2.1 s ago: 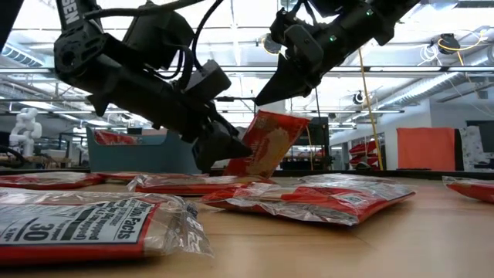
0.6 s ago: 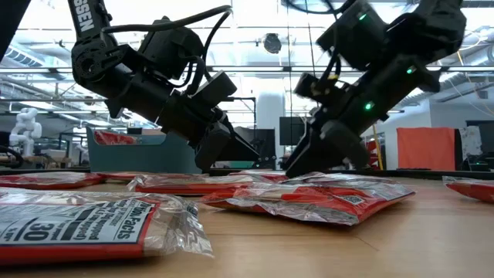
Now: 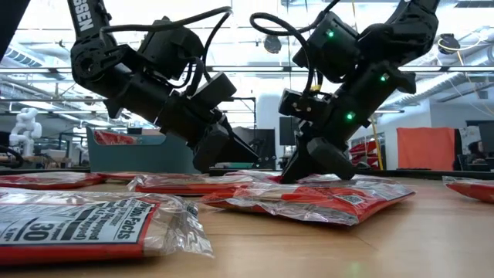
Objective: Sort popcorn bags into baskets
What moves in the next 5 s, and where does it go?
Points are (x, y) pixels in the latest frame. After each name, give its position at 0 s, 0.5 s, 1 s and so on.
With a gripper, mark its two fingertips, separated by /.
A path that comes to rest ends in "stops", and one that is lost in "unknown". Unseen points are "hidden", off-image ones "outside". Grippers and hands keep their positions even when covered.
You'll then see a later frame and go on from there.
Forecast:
red popcorn bag: (274, 177) (269, 160) (264, 149) (257, 120) (253, 106) (254, 98) (259, 88) (263, 78) (263, 56) (264, 33) (265, 24)
robot's left gripper: (253, 152)/(256, 159) (250, 134)/(253, 156) (256, 144)/(257, 154) (259, 124)/(261, 125) (253, 70)/(256, 67) (259, 53)/(260, 52) (260, 48)/(261, 45) (249, 42)/(249, 30) (230, 72)/(231, 57) (243, 28)/(244, 13) (244, 15)/(245, 1)
robot's right gripper: (285, 183)/(285, 182) (273, 141)/(273, 141) (265, 118)/(265, 118) (272, 73)/(274, 75) (300, 70)/(305, 78) (287, 82)/(290, 94) (265, 75)/(266, 81) (264, 74)/(264, 77) (262, 69)/(262, 70) (267, 26)/(267, 28) (268, 22)/(268, 23)

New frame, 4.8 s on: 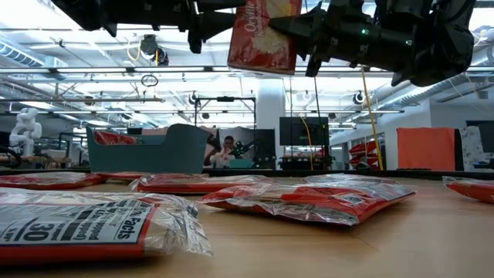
red popcorn bag: (266, 23) (265, 25) (264, 26) (262, 25) (245, 19) (192, 33) (159, 63) (149, 90) (144, 96) (145, 103) (146, 112)
robot's left gripper: (244, 18)/(245, 2) (253, 30)/(254, 15) (255, 20)/(254, 5) (254, 23)/(254, 20) (239, 16)/(239, 13) (184, 38)/(185, 35) (158, 55)/(159, 54) (154, 88)/(155, 88) (149, 89)/(150, 89) (149, 90)/(150, 89) (152, 103)/(153, 103)
robot's right gripper: (268, 23)/(268, 24) (268, 23)/(268, 24) (267, 26)/(267, 27) (266, 29)/(266, 31) (268, 26)/(269, 36) (285, 56)/(284, 70) (292, 46)/(288, 61) (295, 50)/(289, 66) (298, 65)/(293, 78) (299, 75)/(297, 85) (299, 72)/(297, 83)

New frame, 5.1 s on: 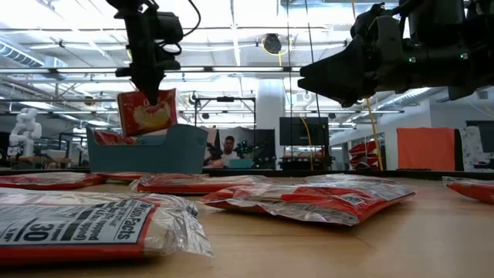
red popcorn bag: (147, 114) (141, 118) (136, 134) (128, 141) (127, 150) stops
robot's left gripper: (151, 106)/(153, 106) (145, 109)/(147, 109) (140, 125)/(142, 125) (132, 132)/(134, 132) (129, 135)/(136, 137) (131, 128)/(140, 131) (163, 133)/(170, 134) (161, 167)/(164, 169) (153, 163)/(156, 165) (144, 158)/(147, 161) (141, 156)/(144, 159)

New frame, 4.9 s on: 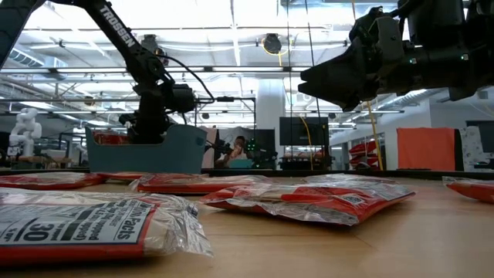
red popcorn bag: (201, 185) (201, 185) (201, 185) (201, 185) (201, 185) (201, 185) (201, 185) (201, 185) (201, 185) (197, 184) (190, 184)
robot's left gripper: (141, 157)/(143, 160) (149, 136)/(152, 139) (189, 91)/(191, 90) (173, 56)/(172, 52) (160, 74)/(159, 71) (157, 84)/(157, 80) (148, 87)/(147, 83) (149, 87)/(148, 82) (143, 89)/(141, 84) (139, 85)/(137, 81) (136, 120)/(132, 119)
robot's right gripper: (299, 76)/(298, 88) (299, 76)/(298, 88) (299, 81)/(300, 96) (305, 80)/(309, 95) (305, 71)/(311, 86) (248, 107)/(258, 112) (234, 166)/(239, 154) (214, 170)/(222, 164) (232, 186)/(234, 175) (236, 199)/(236, 191) (225, 191)/(225, 191)

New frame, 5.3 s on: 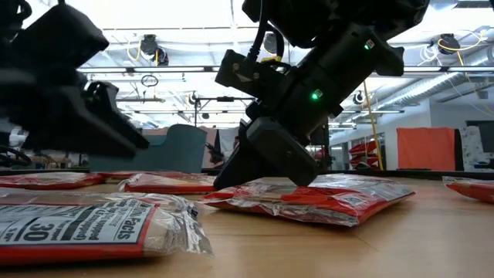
red popcorn bag: (188, 184) (194, 184) (204, 183) (200, 183) (192, 181) (191, 180) (188, 180) (184, 181) (180, 183) (174, 183) (174, 180)
red popcorn bag: (307, 203) (307, 202) (307, 202) (307, 202) (302, 200) (295, 198) stops
robot's left gripper: (149, 146)/(135, 156) (168, 183)/(162, 198) (161, 203)/(161, 203) (166, 184)/(166, 184) (169, 175)/(169, 175) (171, 173)/(171, 173) (178, 158)/(178, 160) (179, 151)/(177, 161) (156, 184)/(152, 194) (159, 185)/(155, 192) (164, 139)/(161, 147)
robot's right gripper: (221, 188)/(221, 188) (219, 190)/(219, 190) (216, 142)/(217, 141) (251, 160)/(252, 143) (235, 178)/(239, 158) (231, 180)/(232, 176) (228, 168)/(228, 168) (227, 169)/(227, 169) (243, 185)/(243, 175) (241, 189)/(242, 186) (228, 174)/(228, 174)

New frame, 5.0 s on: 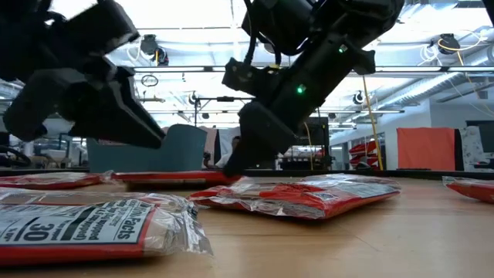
red popcorn bag: (174, 180) (173, 181) (170, 181) (165, 181) (158, 181) (164, 175) (172, 170) (182, 153) (188, 97) (185, 48) (183, 31)
robot's left gripper: (164, 139)/(161, 147) (163, 171)/(158, 196) (162, 178)/(158, 195) (162, 180)/(159, 196) (169, 160)/(165, 177) (174, 157)/(171, 181) (175, 168)/(175, 170) (179, 151)/(178, 153) (167, 84)/(165, 86) (148, 26)/(146, 31) outside
robot's right gripper: (228, 174)/(228, 174) (221, 171)/(221, 171) (234, 174)/(237, 168) (230, 198)/(237, 190) (216, 186)/(217, 185) (207, 162)/(207, 162) (205, 160)/(205, 160) (220, 77)/(224, 80) (268, 61)/(271, 63) (276, 46)/(280, 52) (306, 77)/(308, 80)

